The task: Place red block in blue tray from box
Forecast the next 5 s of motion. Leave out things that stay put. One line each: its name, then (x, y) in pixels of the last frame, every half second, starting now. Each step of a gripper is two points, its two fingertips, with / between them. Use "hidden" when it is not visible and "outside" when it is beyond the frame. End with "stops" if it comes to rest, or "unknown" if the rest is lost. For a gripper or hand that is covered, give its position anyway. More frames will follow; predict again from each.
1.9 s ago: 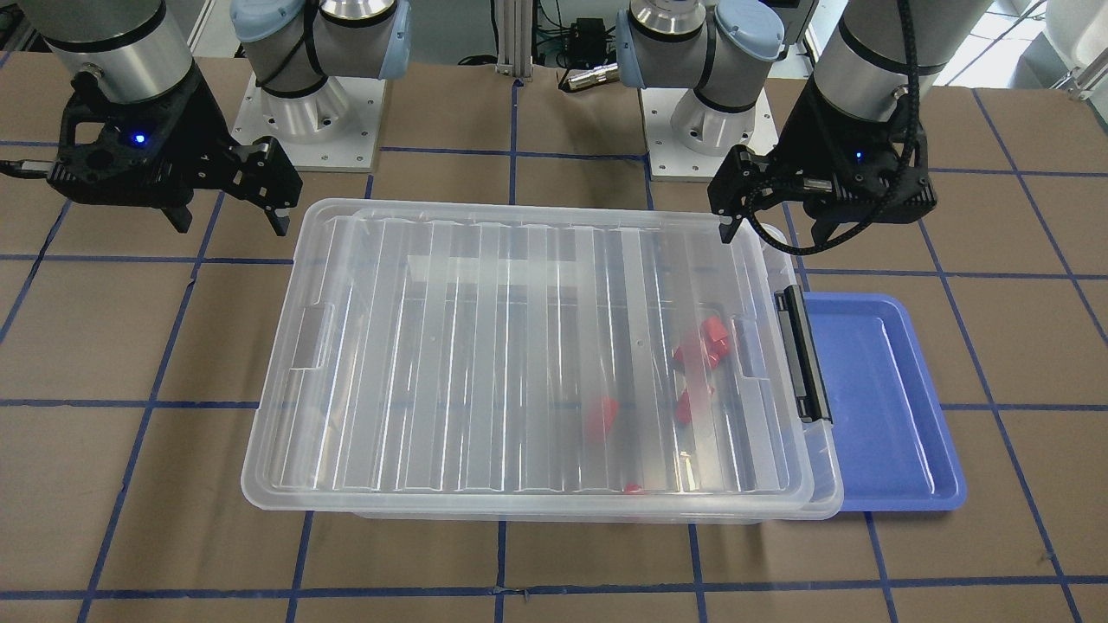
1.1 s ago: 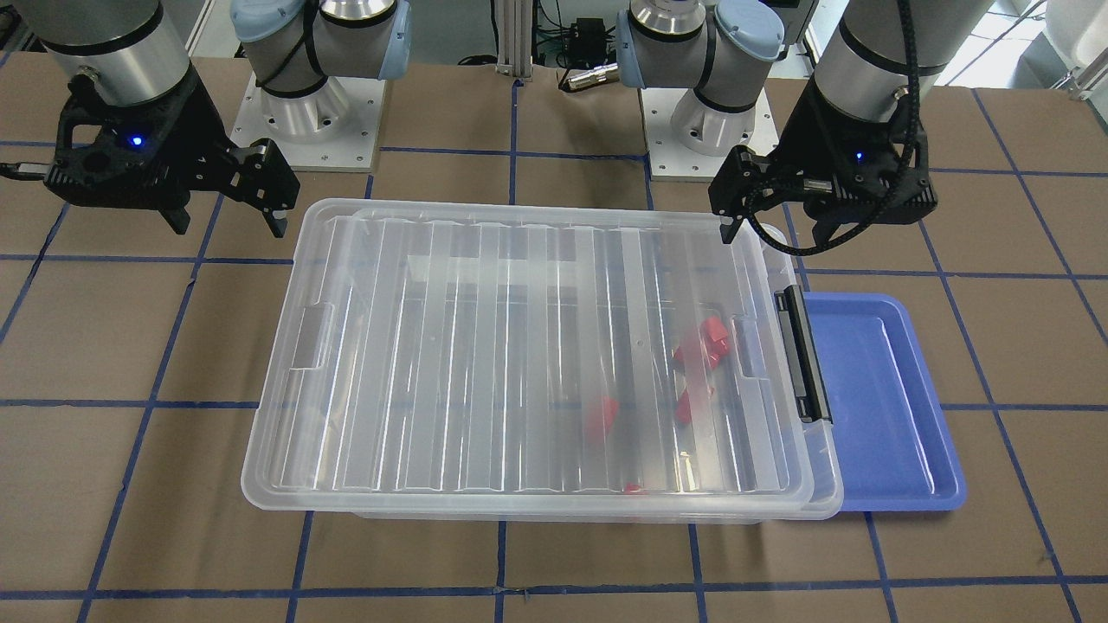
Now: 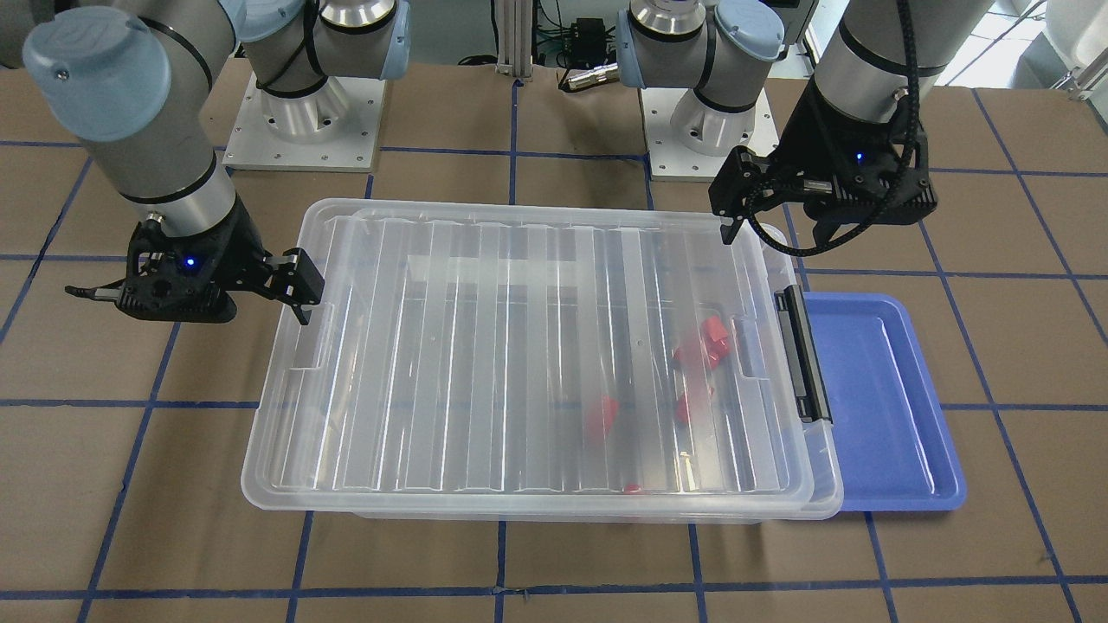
clear plastic lid: (530, 355) (524, 355) (519, 355) (500, 355) (464, 356) (434, 356) (412, 353) (391, 351) (376, 350) (364, 350) (364, 350)
robot's left gripper: (811, 241)/(727, 239) (811, 241)/(727, 239) (811, 241)/(727, 238) (809, 240)/(725, 238) (809, 240)/(726, 239) (792, 266)/(714, 265) (765, 297)/(692, 294) (758, 314)/(687, 311) (764, 347)/(693, 341) (752, 366)/(685, 361) (740, 383)/(676, 377)
robot's right gripper: (303, 315)/(224, 313) (308, 336)/(231, 333) (307, 336)/(231, 333) (267, 340)/(189, 333) (224, 343)/(147, 332) (203, 344)/(126, 330) (175, 340)/(98, 323) (154, 335)/(76, 317) (135, 331)/(57, 313) (127, 327)/(47, 310) (127, 316)/(40, 300)

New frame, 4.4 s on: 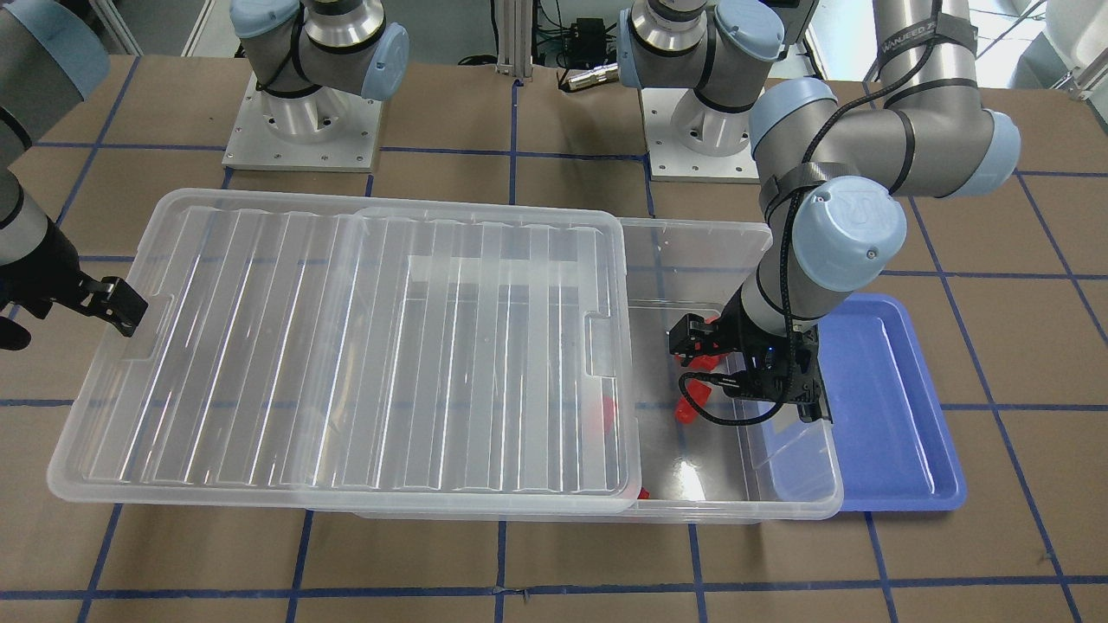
red block: (691, 401) (691, 401) (691, 401) (691, 401) (691, 401) (697, 400) (742, 387) (786, 374) (816, 374) (835, 383) (853, 392)
robot's left gripper: (754, 365)/(686, 359) (742, 380)/(677, 374) (732, 392)/(670, 384) (721, 394)/(668, 388) (716, 398)/(668, 392) (706, 398)/(678, 395) (716, 392)/(691, 391) (769, 359)/(740, 360) (879, 357)/(851, 356) (928, 377)/(903, 374) (889, 387)/(866, 386)
robot's right gripper: (128, 328)/(48, 311) (124, 319)/(39, 302) (201, 271)/(108, 264) (263, 245)/(170, 241) (266, 244)/(173, 240) (266, 244)/(174, 240) (266, 244)/(174, 240) (266, 244)/(174, 240) (250, 247)/(157, 242) (119, 241)/(23, 236) (41, 242)/outside

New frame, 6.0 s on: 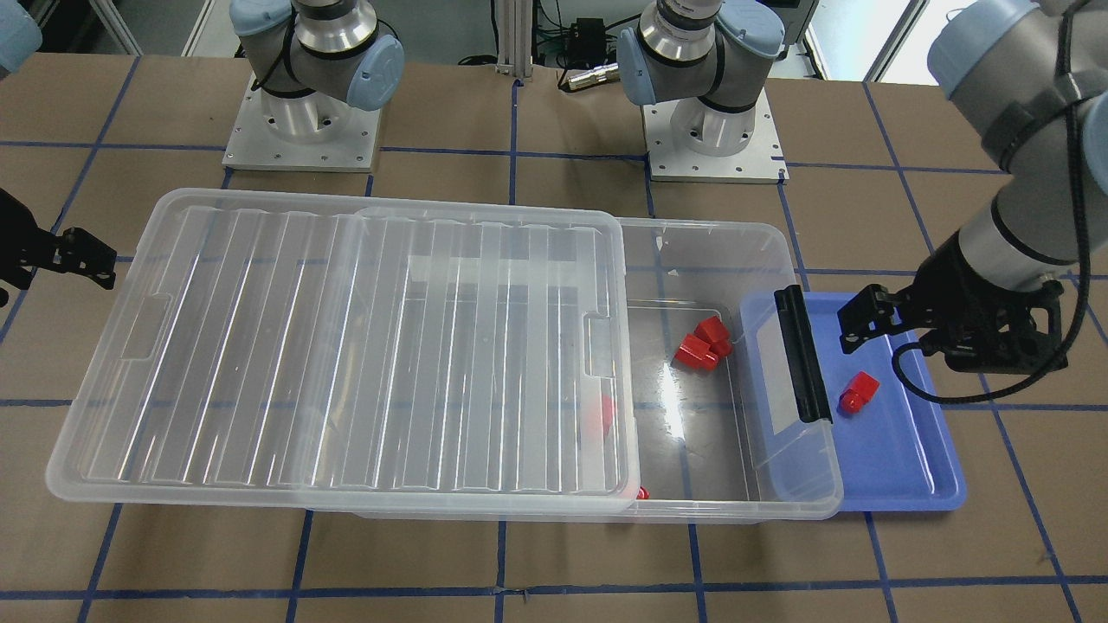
clear plastic lid: (364, 350) (391, 351) (418, 353) (454, 353) (493, 354) (533, 355) stops
robot's left gripper: (915, 348)/(843, 346) (815, 297)/(730, 294) (797, 262)/(711, 260) (816, 206)/(731, 206) (814, 211)/(730, 210) (820, 234)/(734, 233) (818, 241)/(732, 240) stops
robot's right gripper: (108, 281)/(30, 281) (124, 286)/(47, 284) (164, 297)/(87, 294) (223, 305)/(145, 306) (270, 305)/(192, 307) (284, 305)/(207, 309) (257, 282)/(170, 284) (292, 248)/(196, 250) (304, 259)/(207, 261) stops

